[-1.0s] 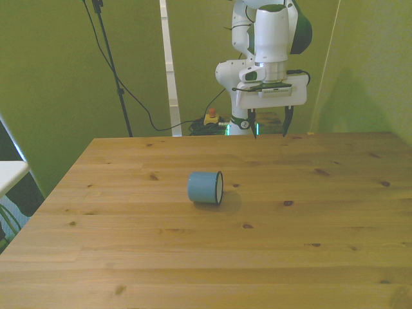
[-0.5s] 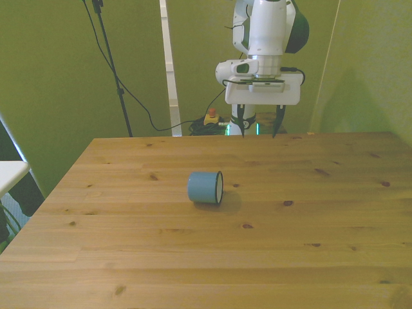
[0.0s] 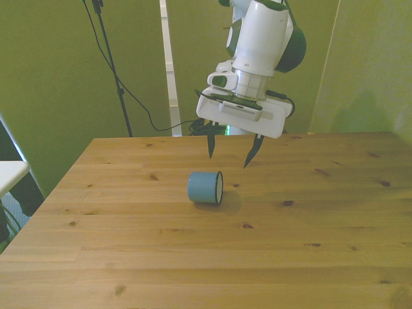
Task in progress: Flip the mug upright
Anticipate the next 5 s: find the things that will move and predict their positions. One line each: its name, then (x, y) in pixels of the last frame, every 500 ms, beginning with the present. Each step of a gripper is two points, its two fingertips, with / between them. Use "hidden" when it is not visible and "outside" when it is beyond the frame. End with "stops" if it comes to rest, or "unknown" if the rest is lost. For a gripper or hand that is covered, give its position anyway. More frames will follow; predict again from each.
blue enamel mug: (205, 188) (205, 188) (205, 188) (205, 188) (205, 188) (205, 188) (205, 188) (205, 187) (209, 177) (234, 173) (271, 179)
gripper: (212, 152)/(242, 161) (213, 164)/(241, 177) (206, 161)/(228, 182) (196, 158)/(214, 183) (190, 163)/(207, 188) (187, 164)/(204, 189) (190, 168)/(202, 186) (193, 172)/(198, 180) (197, 171)/(197, 171) (215, 160)/(215, 160) (257, 179)/(257, 179)

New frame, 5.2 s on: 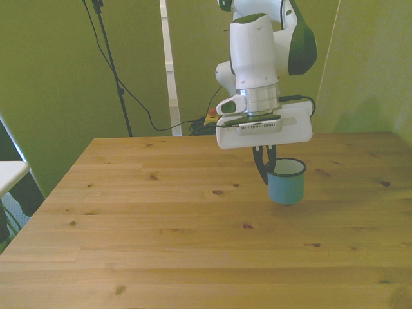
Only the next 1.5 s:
blue enamel mug: (286, 181) (284, 186) (282, 192) (279, 197)
gripper: (267, 182)/(267, 182) (261, 194)/(261, 194) (262, 195)/(262, 195) (262, 191)/(268, 190)

